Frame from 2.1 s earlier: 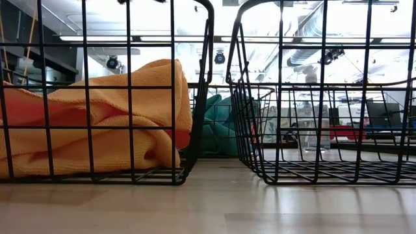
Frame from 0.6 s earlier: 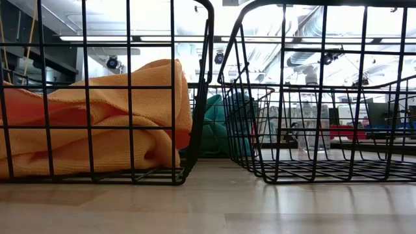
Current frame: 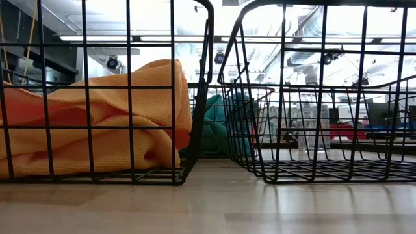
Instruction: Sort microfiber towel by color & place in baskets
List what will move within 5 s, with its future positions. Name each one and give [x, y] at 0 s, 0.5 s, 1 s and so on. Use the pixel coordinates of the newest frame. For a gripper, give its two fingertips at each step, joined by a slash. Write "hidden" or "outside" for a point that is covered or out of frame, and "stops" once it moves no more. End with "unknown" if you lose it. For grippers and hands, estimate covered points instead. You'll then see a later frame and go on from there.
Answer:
fluffy pink towel: hidden hidden [273, 26] [360, 90] [341, 96] [325, 138] stops
robot's right gripper: outside outside outside [351, 6]/[351, 7] [330, 11]/[330, 12] [355, 2]/[350, 41] [333, 10]/[332, 46] [309, 25]/[317, 53] stops

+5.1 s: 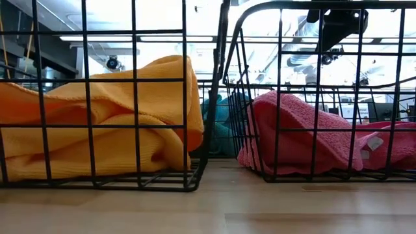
ribbed pink towel: hidden hidden hidden [354, 14] [364, 56] [374, 100] [376, 106] stops
robot's left gripper: outside outside outside outside outside [339, 7]/outside outside outside [128, 43]/[127, 37] [118, 57]/[118, 56] [118, 58]/[118, 56]
robot's right gripper: [308, 25]/[317, 54] [309, 27]/[317, 54] outside/[329, 29] outside outside outside outside outside outside outside/[357, 3] [350, 31]/[350, 31]

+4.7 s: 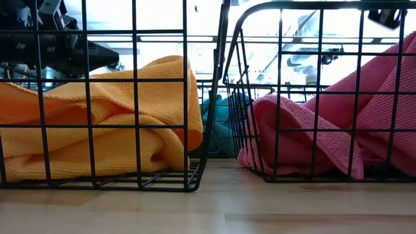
robot's right gripper: [360, 6]/[359, 8] [349, 27]/[349, 27] [343, 11]/[343, 11] [331, 33]/[331, 33] [324, 63]/[324, 63] stops

